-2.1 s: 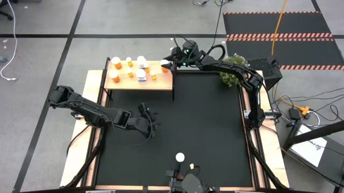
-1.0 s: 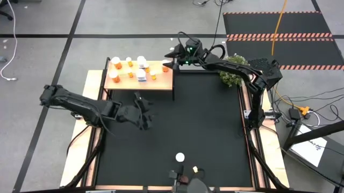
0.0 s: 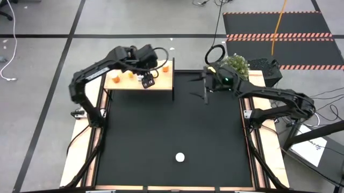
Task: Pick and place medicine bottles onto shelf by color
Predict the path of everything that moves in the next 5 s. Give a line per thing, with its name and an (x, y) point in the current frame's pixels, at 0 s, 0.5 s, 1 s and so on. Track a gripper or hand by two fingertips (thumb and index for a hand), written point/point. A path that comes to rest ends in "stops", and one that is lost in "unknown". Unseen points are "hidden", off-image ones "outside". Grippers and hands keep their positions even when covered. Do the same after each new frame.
left gripper: (147, 65)/(150, 75) (148, 66)/(149, 76) (146, 65)/(147, 74) (144, 64)/(144, 74) (144, 64)/(144, 74) (143, 65)/(143, 75) (142, 66)/(142, 74) (142, 66)/(142, 74) (143, 68)/(143, 75) stops

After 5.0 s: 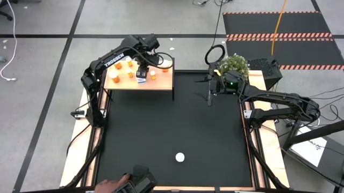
left gripper: (142, 70)/(141, 77) (142, 69)/(141, 76) (144, 67)/(143, 77) (147, 66)/(146, 75) (148, 65)/(147, 75) (148, 65)/(147, 74) (148, 64)/(148, 74) (148, 65)/(147, 74) (148, 65)/(147, 74) (147, 64)/(147, 73) (141, 68)/(142, 77)
hand on the left: (125, 189)/(128, 175) (125, 189)/(128, 175) (126, 191)/(131, 177) (129, 189)/(133, 174) (130, 188)/(135, 173) (131, 187)/(136, 172) (130, 186)/(136, 170) (130, 186)/(134, 171) (130, 186)/(134, 171) (130, 187)/(134, 172) outside

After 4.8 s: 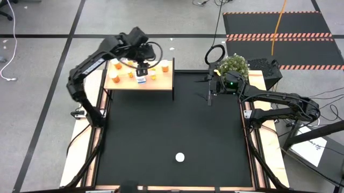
left gripper: (141, 61)/(142, 71) (139, 77)/(140, 87) (138, 87)/(139, 96) (137, 86)/(138, 96) (136, 85)/(138, 95) (137, 83)/(139, 93) (137, 81)/(140, 90) (137, 78)/(140, 87) (135, 73)/(138, 82) (134, 70)/(137, 78) (137, 70)/(139, 79)

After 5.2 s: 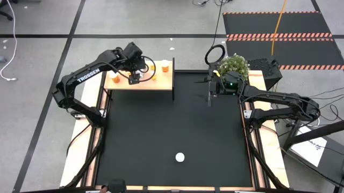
left gripper: (138, 70)/(139, 79) (139, 71)/(140, 79) (140, 72)/(141, 80) (140, 72)/(142, 81) (139, 72)/(142, 81) (141, 78)/(146, 87) (147, 78)/(152, 86) (146, 76)/(151, 84) stops

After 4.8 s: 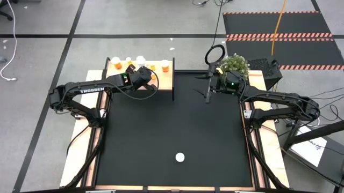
left gripper: (145, 73)/(150, 81) (144, 79)/(149, 87) (144, 80)/(149, 88) (144, 78)/(149, 86) (144, 76)/(149, 85) (143, 79)/(148, 85) (141, 85)/(145, 88) (144, 91)/(146, 92) (145, 93)/(147, 94) stops
right gripper: (195, 77)/(193, 89) (195, 78)/(193, 89) (195, 78)/(193, 90) (195, 78)/(193, 90) (195, 78)/(193, 90) (194, 92)/(193, 104) (193, 116)/(193, 128) (185, 139)/(187, 153) (176, 147)/(177, 161) (174, 150)/(176, 162) (174, 151)/(176, 162)

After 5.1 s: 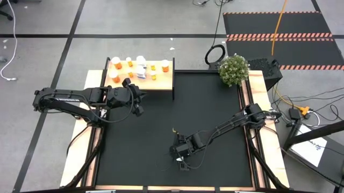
orange bottle with white cap: (180, 157) (180, 157) hidden hidden hidden hidden hidden hidden (178, 150) (175, 111) (172, 80)
right gripper: (174, 151)/(176, 162) (175, 151)/(177, 162) (176, 152)/(178, 162) (176, 152)/(178, 162) (177, 152)/(179, 161) (177, 152)/(179, 161) (176, 153)/(178, 161) (175, 149)/(178, 158) (175, 145)/(177, 154) (173, 107)/(174, 116) (171, 76)/(171, 84)

